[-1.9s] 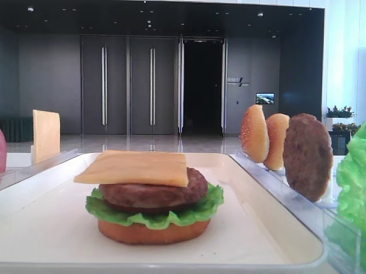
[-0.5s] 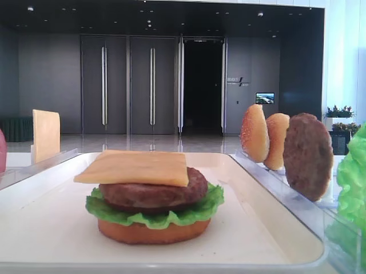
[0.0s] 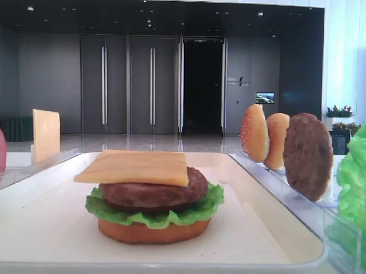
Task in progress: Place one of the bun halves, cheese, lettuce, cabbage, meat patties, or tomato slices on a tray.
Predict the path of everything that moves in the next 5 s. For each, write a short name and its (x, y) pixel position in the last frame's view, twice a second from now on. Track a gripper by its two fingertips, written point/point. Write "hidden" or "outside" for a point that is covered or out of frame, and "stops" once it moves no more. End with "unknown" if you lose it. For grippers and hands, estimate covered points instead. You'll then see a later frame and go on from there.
black robot gripper: outside outside outside outside (260, 29)/(297, 38) (250, 48)/(286, 56) (237, 71)/(273, 78) (229, 90)/(264, 96) (231, 96)/(266, 101) (232, 100)/(267, 104) (230, 115)/(267, 119)

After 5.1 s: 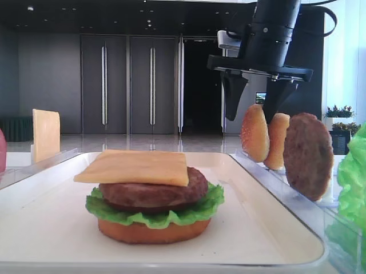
sesame top bun half: (254, 134) (254, 134) (256, 133) (266, 88) (276, 56) (272, 37) (295, 6) (339, 0) (340, 0) (272, 7) (163, 21)
black robot gripper: (230, 119)/(266, 124) (237, 122)/(263, 124) (245, 121)/(261, 123) (254, 75)/(270, 76) (264, 40)/(282, 41) (259, 31)/(277, 32) outside outside outside outside outside

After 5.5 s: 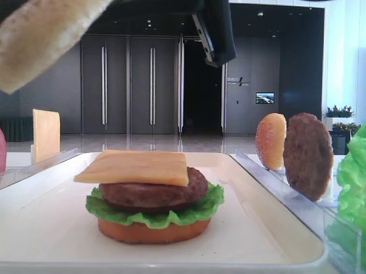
sesame top bun half: (50, 35) (80, 66) (110, 96) (140, 126) (140, 127) (144, 134) (149, 141) (159, 156) stops
black robot gripper: (60, 0)/(77, 26) (89, 28)/(107, 54) (118, 56)/(136, 82) (148, 83)/(165, 111) (148, 82)/(169, 115) (155, 80)/(179, 116) (176, 79)/(200, 112) (194, 78)/(218, 105) (252, 8)/(278, 32) outside outside

